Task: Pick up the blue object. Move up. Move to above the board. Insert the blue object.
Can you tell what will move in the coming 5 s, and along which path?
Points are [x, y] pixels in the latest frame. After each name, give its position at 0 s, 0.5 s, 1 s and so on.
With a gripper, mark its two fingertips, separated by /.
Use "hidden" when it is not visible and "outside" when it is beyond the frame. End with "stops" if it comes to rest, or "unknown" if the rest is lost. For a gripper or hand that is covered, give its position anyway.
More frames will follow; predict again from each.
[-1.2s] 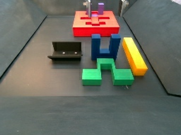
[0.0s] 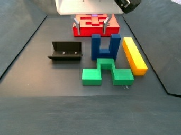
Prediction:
blue U-shaped block: [105, 47] [105, 47] [105, 47] [103, 47] [103, 47] [103, 44] [102, 39] [104, 19] hidden hidden hidden
gripper: [79, 33]/[102, 33] [80, 37]/[103, 37] [82, 41]/[104, 40] [88, 41]/[98, 41] [88, 41]/[98, 41] [86, 41]/[96, 41] [85, 40]/[95, 39] [85, 13]/[97, 13] outside outside outside

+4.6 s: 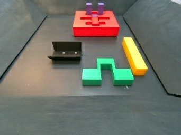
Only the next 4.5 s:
blue U-shaped block: hidden hidden hidden hidden [94, 1] [94, 7] [94, 12] [96, 13] [96, 15] [95, 19]
gripper: outside outside outside outside outside [79, 2]/[87, 2] [82, 6]/[90, 6] [84, 7]/[92, 7] [84, 8]/[91, 8] [83, 15]/[91, 15]

